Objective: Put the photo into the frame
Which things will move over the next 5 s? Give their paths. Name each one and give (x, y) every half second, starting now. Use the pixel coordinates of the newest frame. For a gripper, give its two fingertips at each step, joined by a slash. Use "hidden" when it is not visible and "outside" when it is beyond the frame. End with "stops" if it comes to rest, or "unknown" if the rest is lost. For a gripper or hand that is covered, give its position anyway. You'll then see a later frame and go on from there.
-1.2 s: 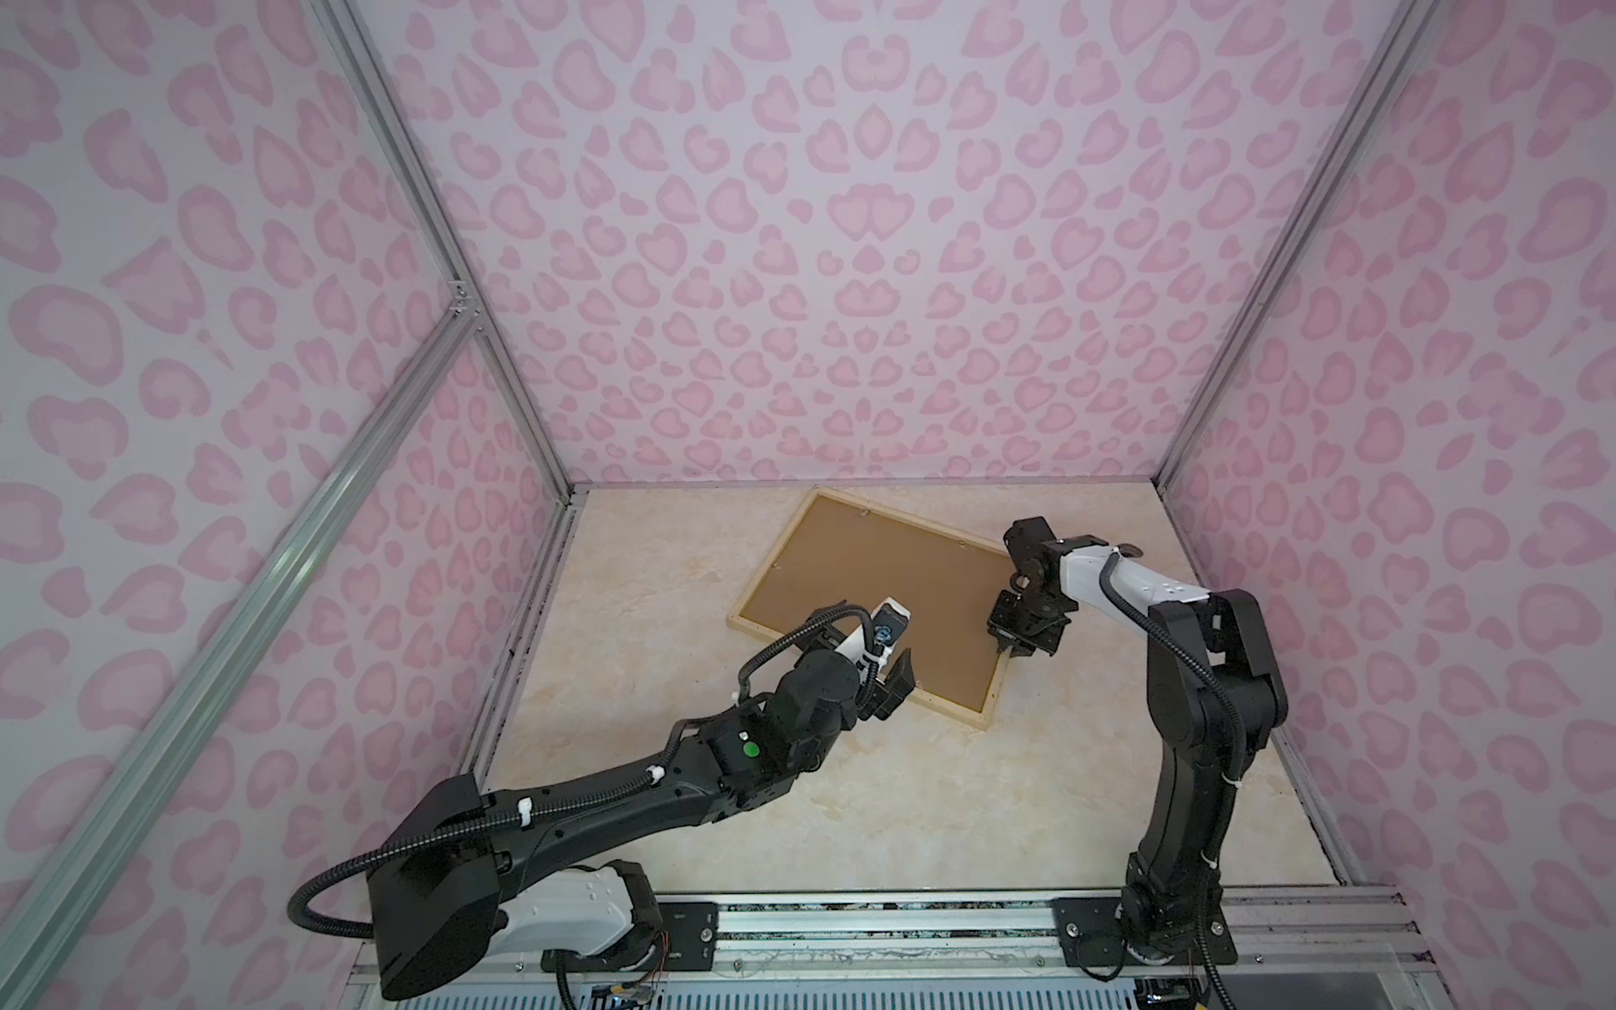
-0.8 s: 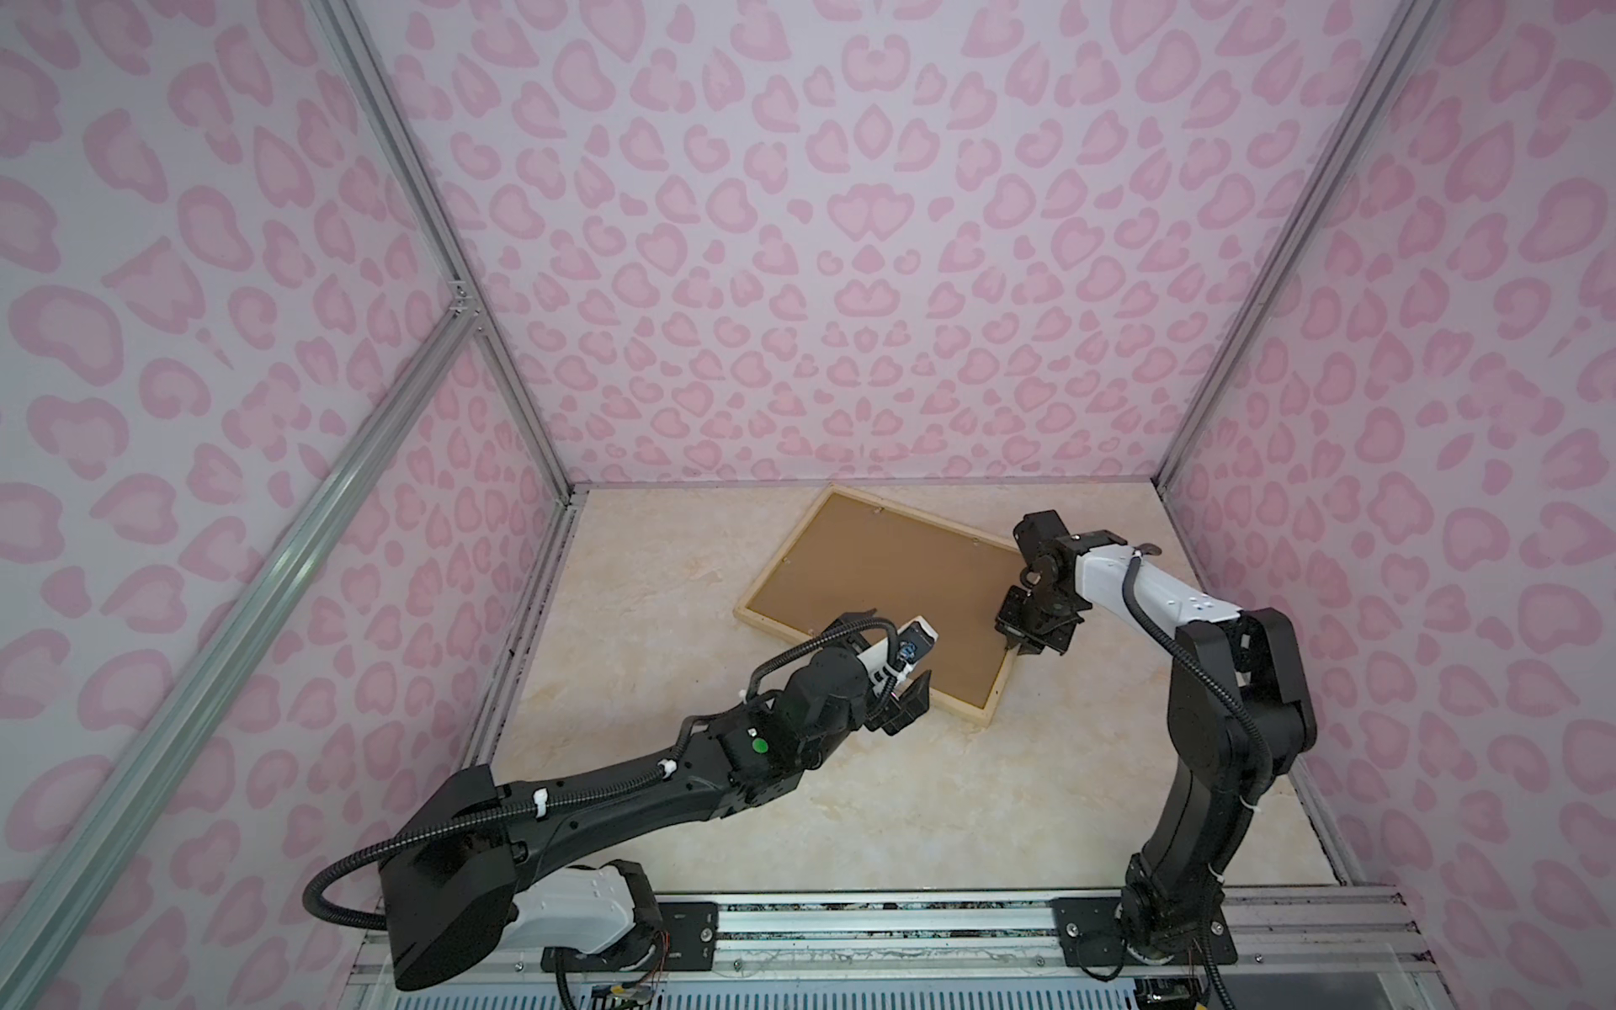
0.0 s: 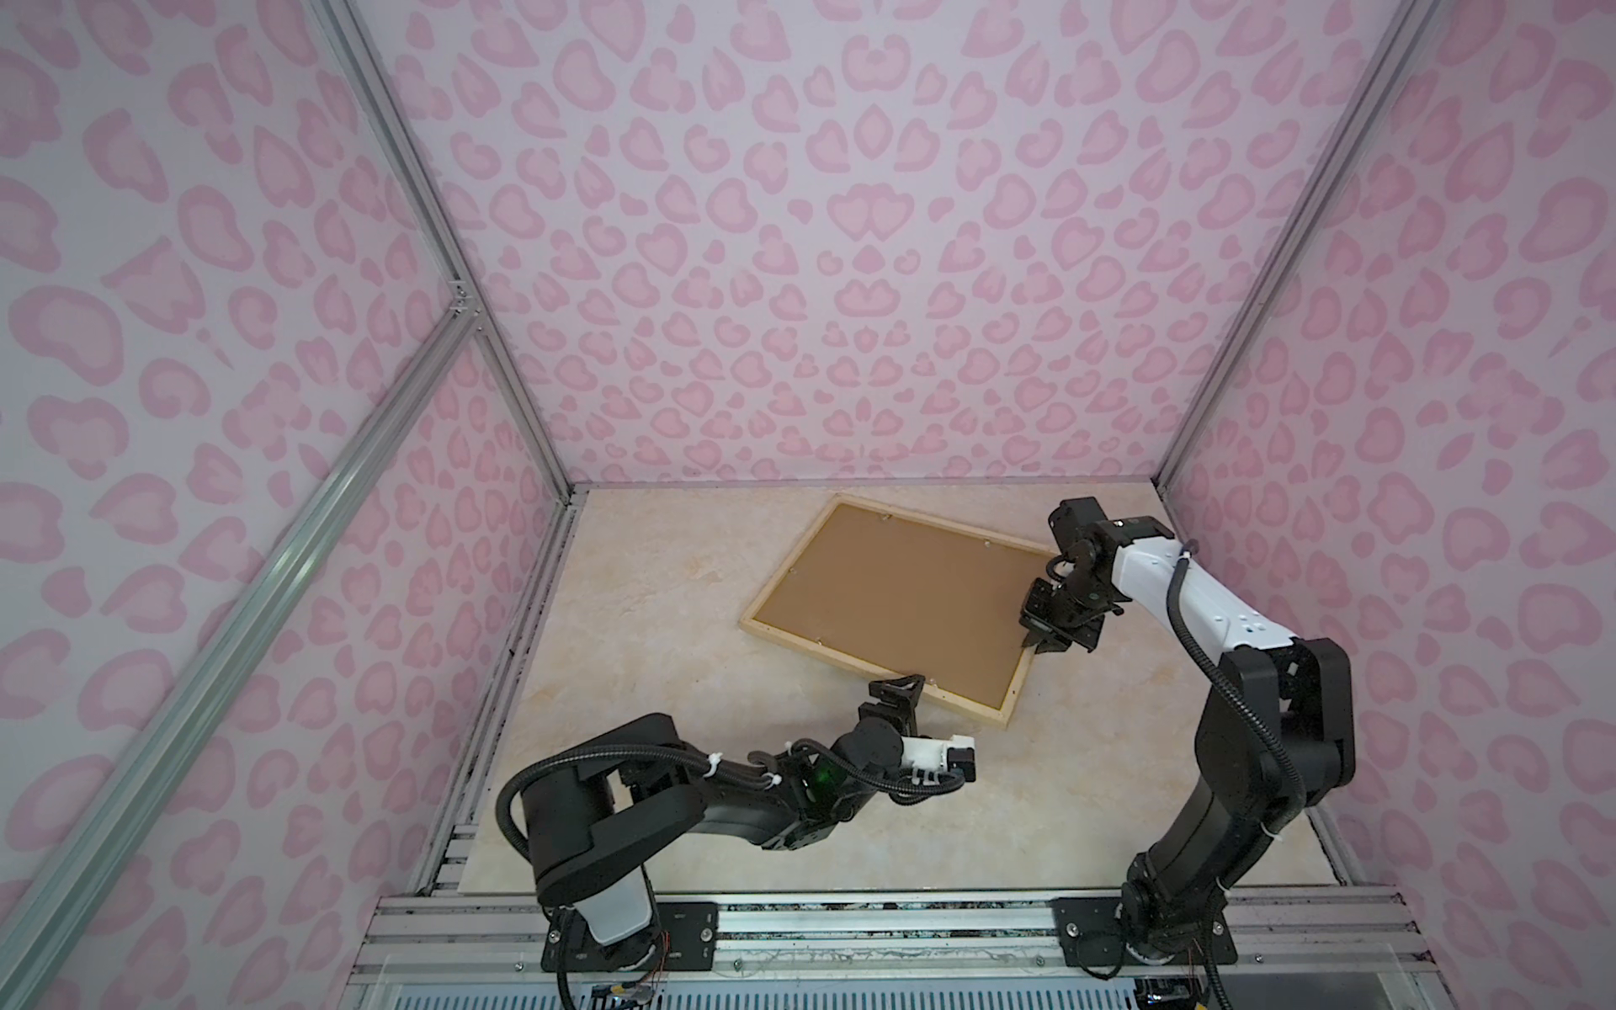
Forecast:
wooden picture frame with photo: (909, 593) (909, 591) (907, 584) (904, 576) (896, 543) (898, 550) (919, 595) (925, 594) (910, 624) (876, 639) (840, 641)
robot's left gripper: (922, 677)/(928, 736) (938, 656)/(947, 687) (938, 669)/(940, 678) (943, 650)/(946, 661) (930, 562)/(944, 574) (851, 470)/(869, 475) (845, 446)/(851, 438) (837, 482)/(840, 473) (818, 541)/(821, 531) (789, 577)/(797, 535) (701, 555)/(736, 516)
robot's right gripper: (1027, 644)/(1033, 647) (1024, 644)/(1029, 647) (1016, 633)/(1022, 636) (996, 573)/(1047, 610) (1064, 515)/(1122, 547) (1091, 519)/(1152, 551) (1079, 535)/(1138, 567) (1057, 560)/(1113, 589) (1027, 568)/(1074, 585) (1026, 590)/(1073, 606) (1028, 583)/(1076, 600)

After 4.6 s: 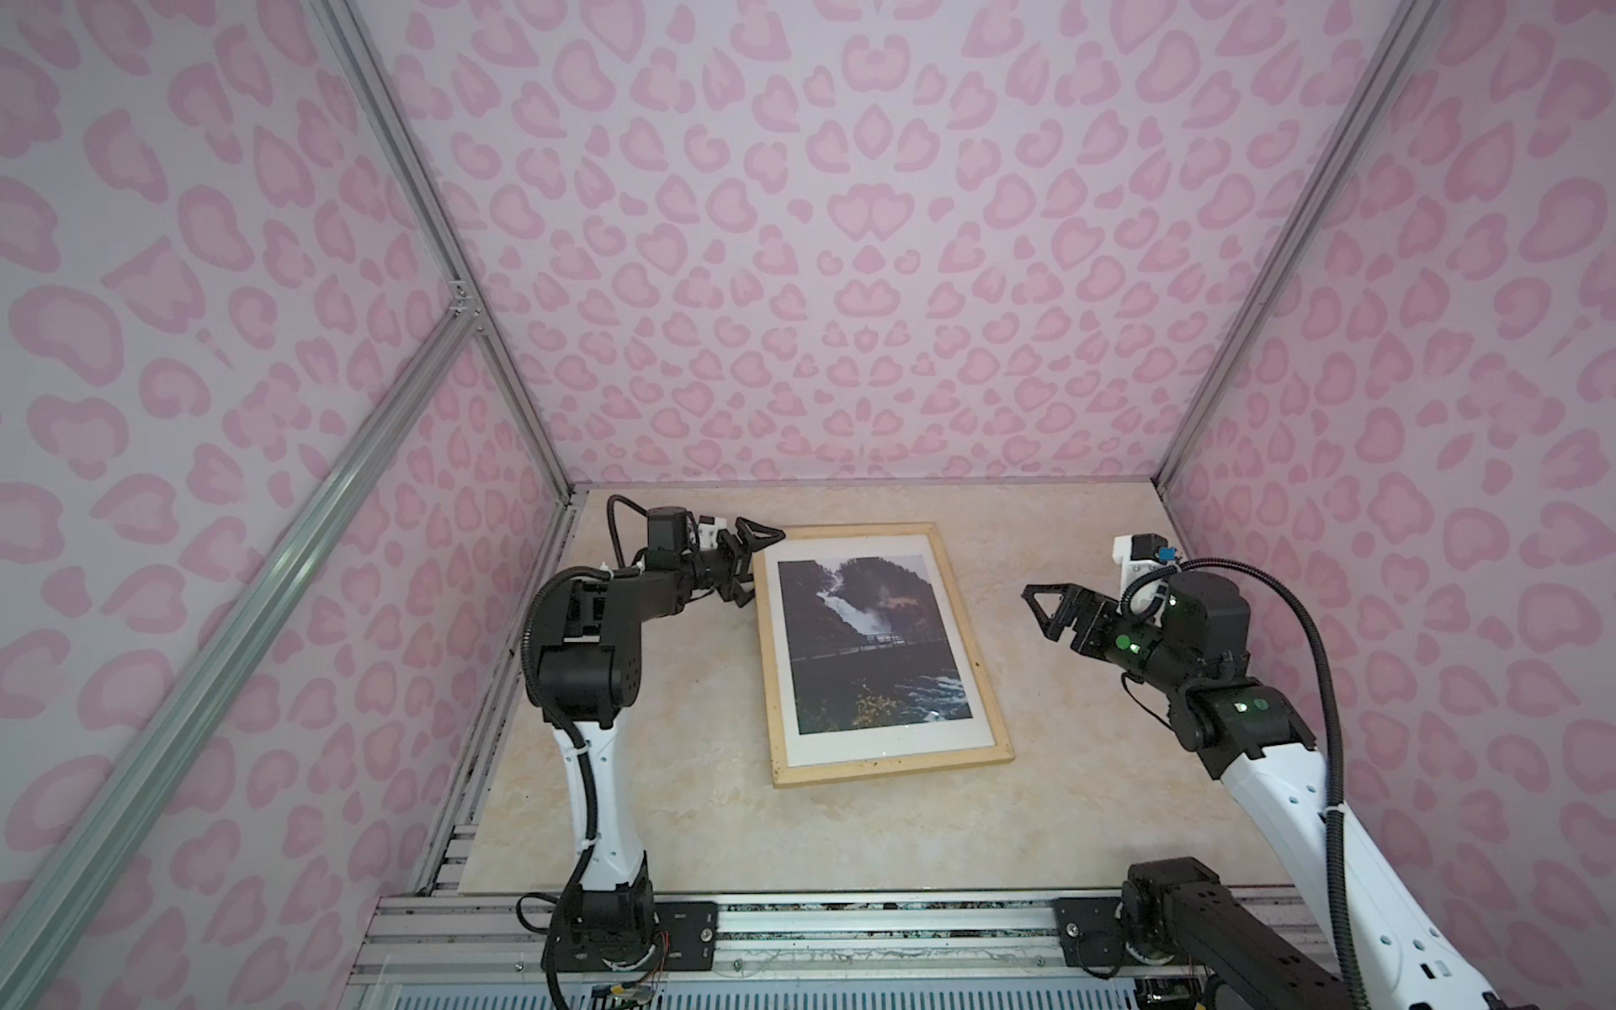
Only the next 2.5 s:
wooden picture frame with photo: (869, 641) (833, 641) stops
robot's left gripper: (774, 575)/(784, 533) (693, 558)/(731, 521) (663, 534)/(722, 509) (573, 648)/(637, 616) (599, 648)/(661, 630) (601, 630)/(663, 614)
robot's right gripper: (1027, 589)/(1074, 605) (1030, 582)/(1077, 599) (1064, 546)/(1119, 567) (1099, 581)/(1168, 602) (1096, 606)/(1163, 624) (1057, 617)/(1123, 620)

